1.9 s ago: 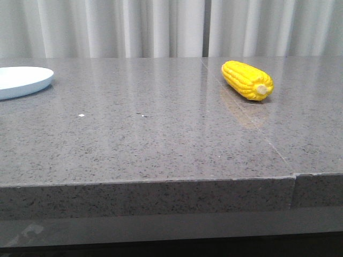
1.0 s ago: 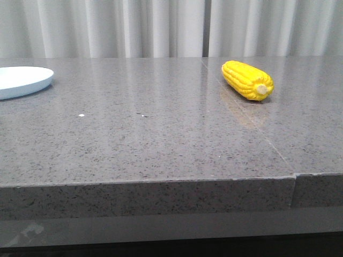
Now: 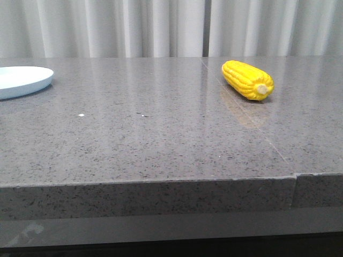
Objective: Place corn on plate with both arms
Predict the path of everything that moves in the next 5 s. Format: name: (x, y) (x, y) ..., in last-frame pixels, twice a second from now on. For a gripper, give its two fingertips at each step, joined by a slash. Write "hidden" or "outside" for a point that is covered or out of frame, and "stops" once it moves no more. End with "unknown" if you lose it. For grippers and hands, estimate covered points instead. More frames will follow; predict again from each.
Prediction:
light blue plate: (2, 83) (2, 83) (2, 83) (2, 83) (2, 83) (2, 83) (3, 83) (9, 79) (39, 54) (108, 64) (142, 89)
robot's left gripper: outside outside outside outside outside outside outside outside outside (72, 37)/(73, 37) (102, 72)/(106, 70)

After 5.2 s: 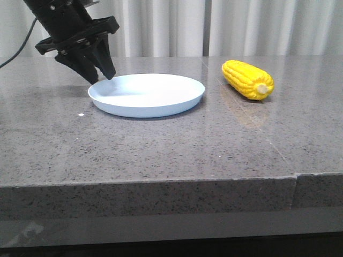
yellow corn cob: (248, 80) (248, 80) (248, 80) (248, 80) (248, 80) (248, 80) (249, 80) (229, 77) (196, 72) (163, 66) (145, 84)
robot's left gripper: (96, 73)/(110, 69) outside outside outside outside stops
robot's right gripper: outside outside outside outside outside (268, 22)/(303, 23) (233, 65)/(262, 66) (232, 78)/(252, 79) (203, 25)/(226, 29) (139, 49)/(163, 57) (134, 65)/(167, 75)

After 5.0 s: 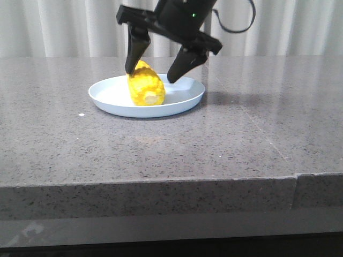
robot's right gripper: (134, 67)/(166, 77) outside outside outside outside outside outside outside outside outside outside

